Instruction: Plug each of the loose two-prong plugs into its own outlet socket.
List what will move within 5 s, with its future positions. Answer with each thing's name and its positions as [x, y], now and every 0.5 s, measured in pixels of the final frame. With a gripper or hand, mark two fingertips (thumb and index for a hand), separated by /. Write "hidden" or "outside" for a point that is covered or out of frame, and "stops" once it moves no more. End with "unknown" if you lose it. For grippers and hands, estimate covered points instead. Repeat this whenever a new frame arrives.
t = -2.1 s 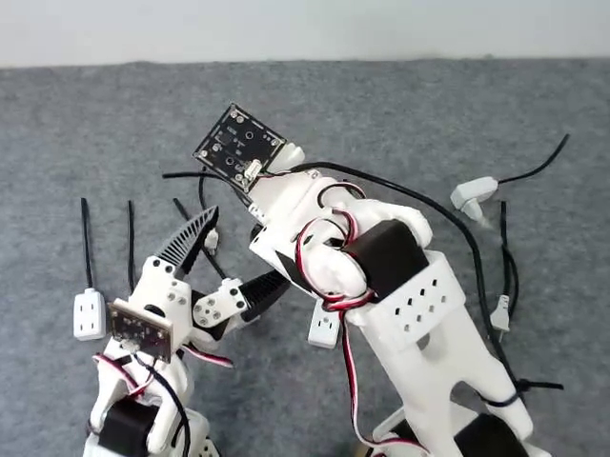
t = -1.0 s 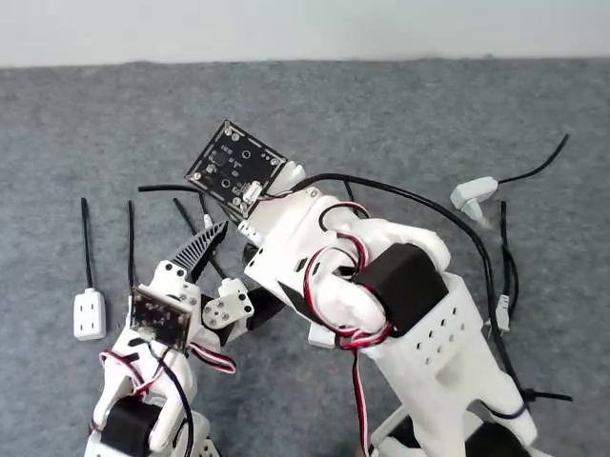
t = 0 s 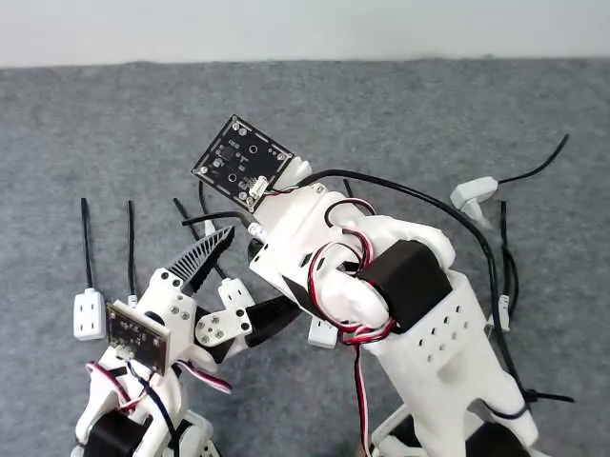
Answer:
white two-prong plug with black cord: [259, 234] [262, 237] [262, 238] [266, 245] [257, 250] [261, 256] [264, 260] [273, 259] [281, 261] [280, 269] [274, 280]
left gripper: [234, 226]/[313, 302] [245, 234]/[317, 307] [254, 240]/[321, 313] [259, 239]/[322, 311] [260, 239]/[322, 310] [247, 236]/[309, 308] [238, 232]/[304, 302] [232, 228]/[301, 297] [224, 222]/[295, 284] [209, 214]/[285, 267] [185, 203]/[267, 251]
right gripper: [262, 250]/[275, 237] [265, 254]/[278, 240] [265, 254]/[278, 241] [268, 261]/[281, 248] [261, 268]/[274, 254] [266, 273]/[279, 260] [269, 277]/[282, 264] [277, 278]/[291, 264] [286, 279]/[299, 265] [286, 286]/[299, 272] [282, 298]/[295, 285]

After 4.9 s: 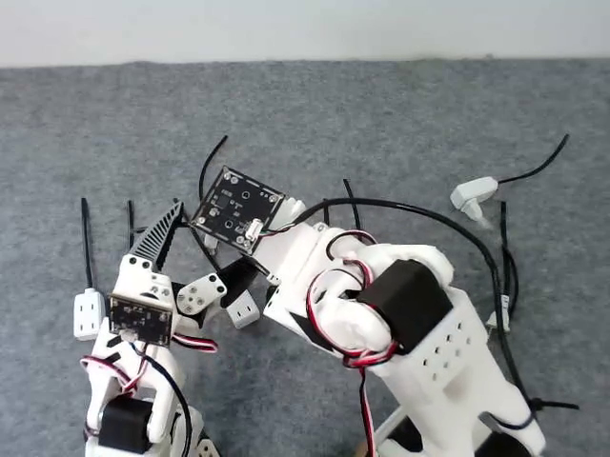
white two-prong plug with black cord: [274, 280] hidden [276, 284] [276, 281] [319, 269] [335, 260] [351, 251] [363, 269] [370, 329] [377, 388] [377, 388]
left gripper: [183, 201]/[264, 248] [193, 209]/[281, 264] [200, 217]/[292, 281] [183, 213]/[274, 266] [192, 212]/[281, 250] [195, 212]/[283, 250] [198, 211]/[284, 249] [200, 210]/[285, 249] [201, 210]/[285, 249] [201, 210]/[285, 249] [209, 212]/[291, 253]
right gripper: [279, 297]/[293, 284] [291, 303]/[303, 289] [291, 303]/[303, 289] [294, 300]/[306, 287] [322, 284]/[335, 270] [335, 277]/[348, 263] [347, 271]/[361, 256] [356, 272]/[372, 258] [358, 286]/[379, 271] [360, 300]/[386, 284] [357, 308]/[379, 294]

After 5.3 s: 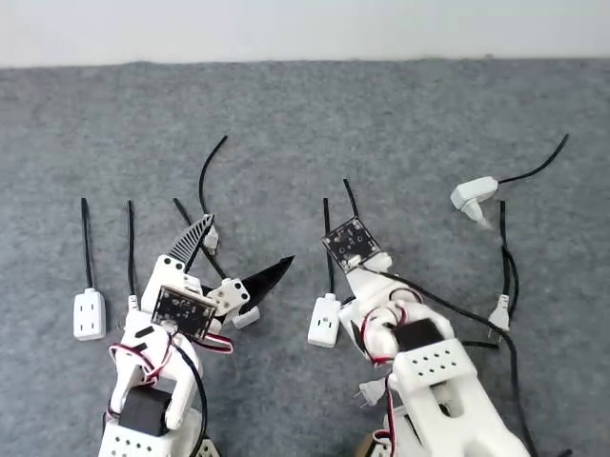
white two-prong plug with black cord: [377, 388] [377, 388] [377, 388] [377, 388] [344, 383] [323, 359] [325, 323] [326, 287] [327, 273] stops
white outlet socket with curved black cord: [374, 295] [374, 295] [374, 295] [374, 295] [374, 295] [379, 289] [388, 278] [398, 268] [401, 264] stops
right gripper: [355, 312]/[376, 300] [351, 310]/[371, 298] [351, 309]/[370, 298] [351, 309]/[370, 298] [351, 309]/[370, 298] [351, 309]/[370, 298] [351, 309]/[370, 298] [351, 309]/[370, 298] [346, 295]/[365, 284] [338, 271]/[357, 261] [330, 248]/[349, 237]
human hand: outside outside outside [457, 358]/[465, 321] [430, 350]/[439, 320] outside outside outside outside outside outside

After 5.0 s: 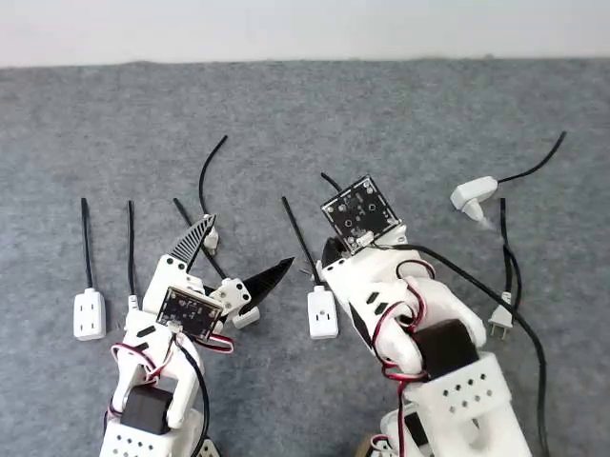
white outlet socket with black cord: [322, 312] [321, 314] [321, 316] [320, 317] [320, 317] [320, 317] [315, 318] [302, 321] [289, 324] stops
left gripper: [215, 214]/[295, 257] [215, 214]/[294, 257] [214, 214]/[293, 256] [211, 212]/[291, 254] [204, 208]/[286, 248] stops
right gripper: [330, 248]/[349, 237] [325, 267]/[345, 255] [321, 287]/[342, 273] [317, 303]/[339, 288] [327, 307]/[348, 292] [342, 316]/[363, 302] [338, 322]/[360, 308] [325, 322]/[349, 305] [313, 322]/[338, 303] [317, 315]/[344, 295] [321, 308]/[349, 287]

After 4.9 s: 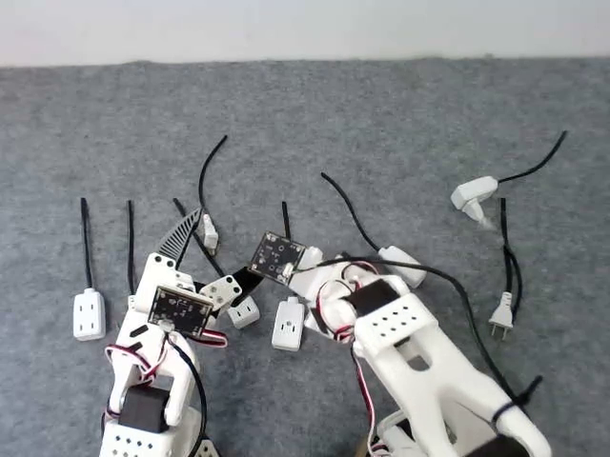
left gripper: [202, 207]/[284, 248] [203, 210]/[283, 252] [203, 211]/[283, 253] [194, 208]/[261, 241] [179, 203]/[224, 220] [166, 199]/[175, 198] stops
right gripper: [320, 309]/[348, 288] [324, 303]/[353, 280] [326, 300]/[355, 277] [327, 299]/[355, 276] [328, 298]/[356, 275] [329, 297]/[357, 274] [336, 297]/[362, 274] [340, 294]/[361, 273] [341, 291]/[357, 273] [341, 288]/[353, 273] [340, 287]/[352, 272]

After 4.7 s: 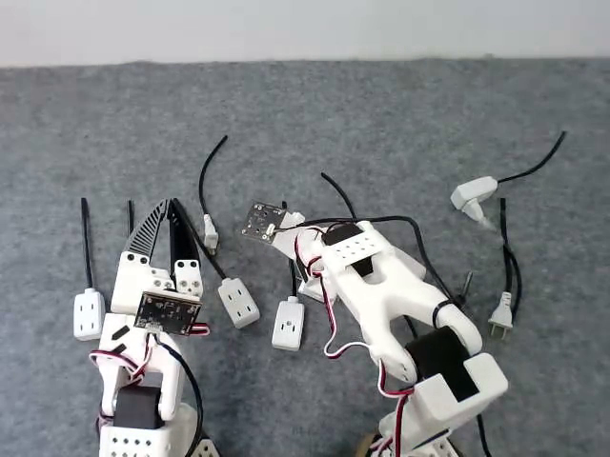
white two-prong plug with black cord: [349, 279] [342, 278] [332, 277] [329, 278] hidden hidden hidden hidden hidden [259, 274] [255, 279]
left gripper: [167, 199]/[173, 199] [171, 199]/[177, 199] [186, 200]/[192, 201] [199, 205]/[220, 212] [203, 213]/[261, 234] [208, 216]/[269, 237] [212, 216]/[270, 237] [216, 217]/[271, 238] [213, 217]/[265, 235] [196, 215]/[248, 224] [145, 201]/[193, 202]
right gripper: [340, 287]/[352, 272] [335, 285]/[347, 271] [321, 283]/[332, 269] [305, 283]/[315, 269] [292, 287]/[300, 272] [291, 285]/[299, 269] [292, 283]/[300, 268] [294, 286]/[302, 271] [308, 278]/[319, 263] [322, 267]/[337, 248] [307, 297]/[324, 276]

